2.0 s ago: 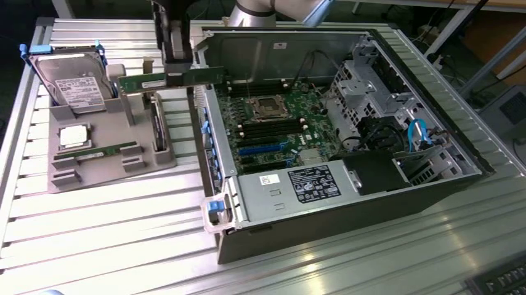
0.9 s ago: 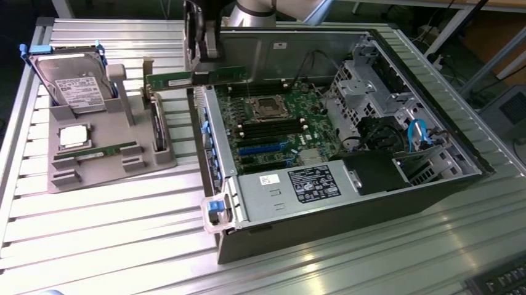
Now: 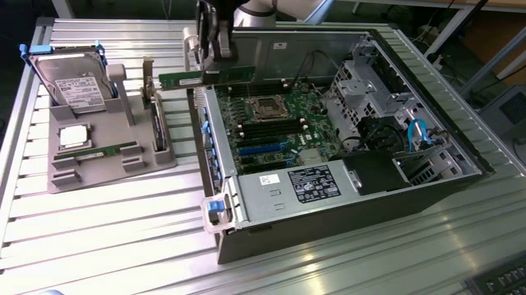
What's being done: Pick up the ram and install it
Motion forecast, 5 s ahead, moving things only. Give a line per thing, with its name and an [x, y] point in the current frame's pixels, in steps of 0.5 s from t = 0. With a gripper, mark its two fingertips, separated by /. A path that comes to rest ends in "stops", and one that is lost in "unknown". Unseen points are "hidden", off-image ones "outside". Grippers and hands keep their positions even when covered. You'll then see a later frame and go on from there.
green RAM stick: [207, 77] [233, 77] [253, 76] [255, 76] [257, 75] [259, 75] [276, 74] [288, 71] [291, 67] [293, 63] [293, 59]
black robot gripper: [211, 82]/[211, 77] [237, 81]/[236, 76] [257, 79]/[256, 75] [259, 79]/[258, 75] [261, 78]/[260, 74] [264, 78]/[263, 74] [281, 77]/[280, 73] [293, 75]/[292, 70] [295, 70]/[294, 66] [296, 66]/[295, 62] [297, 62]/[296, 58]

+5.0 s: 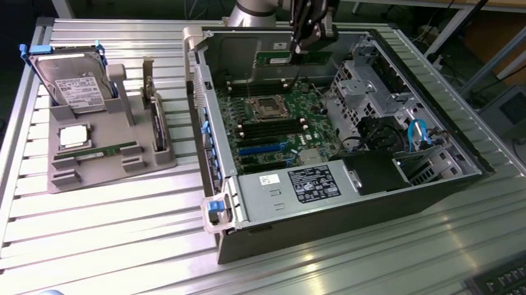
green RAM stick: [293, 59] [292, 56] [292, 53] [292, 51] [292, 48] [291, 46] [290, 44] [289, 43] [289, 43] [289, 43] [288, 48]
black robot gripper: [297, 62]/[296, 58] [296, 59]/[295, 55] [296, 55]/[295, 51] [295, 53]/[295, 49] [295, 51]/[294, 47] [294, 49]/[294, 45] [294, 46]/[293, 42] [293, 46]/[293, 42] [293, 46]/[293, 42] [293, 46]/[293, 42] [292, 51]/[291, 46]

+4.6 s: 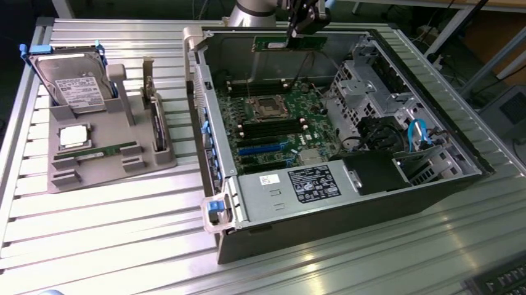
green RAM stick: [289, 43] [288, 49] [286, 55] [284, 61] [281, 68] [280, 72] [279, 76] [278, 81] [278, 85] [277, 87] [277, 91]
black robot gripper: [293, 46]/[293, 42] [291, 52]/[291, 48] [289, 58]/[288, 53] [287, 64]/[286, 59] [285, 70]/[284, 66] [283, 75]/[282, 71] [283, 78]/[282, 74] [281, 84]/[281, 80] [281, 87]/[280, 83] [280, 89]/[280, 85] [280, 94]/[279, 90]

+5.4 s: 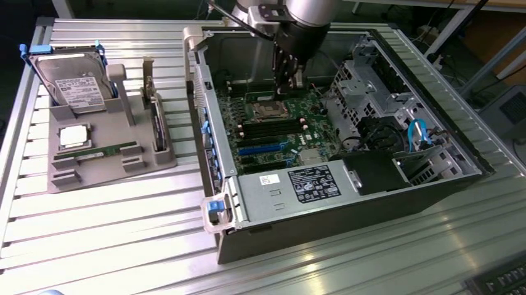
green RAM stick: [276, 96] [275, 100] [275, 103] [275, 104] [275, 104] [275, 105] [275, 106] [275, 107] [275, 109] [275, 111] [275, 114]
black robot gripper: [279, 98]/[279, 94] [278, 102]/[278, 98] [278, 106]/[277, 102] [278, 106]/[277, 102] [278, 107]/[277, 103] [278, 107]/[277, 103] [278, 108]/[277, 104] [279, 109]/[278, 105] [279, 112]/[278, 108] [279, 114]/[278, 110] [279, 116]/[279, 112]

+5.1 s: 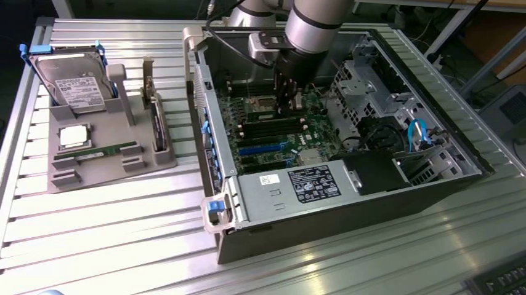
green RAM stick: [275, 115] [275, 116] [274, 119] [274, 120] [274, 122] stops
black robot gripper: [279, 117]/[279, 113] [279, 118]/[279, 114] [278, 121]/[278, 116] [278, 122]/[277, 118] [278, 124]/[277, 120] stops

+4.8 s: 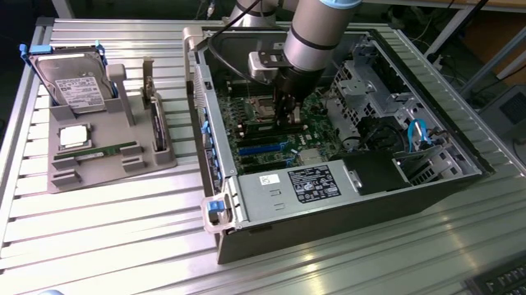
black robot gripper: [279, 128]/[278, 124] [278, 129]/[277, 124] [277, 129]/[277, 125] [277, 130]/[276, 126] [277, 131]/[276, 127] [280, 133]/[275, 120] [284, 135]/[274, 112] [286, 136]/[273, 107] [285, 134]/[273, 110] stops

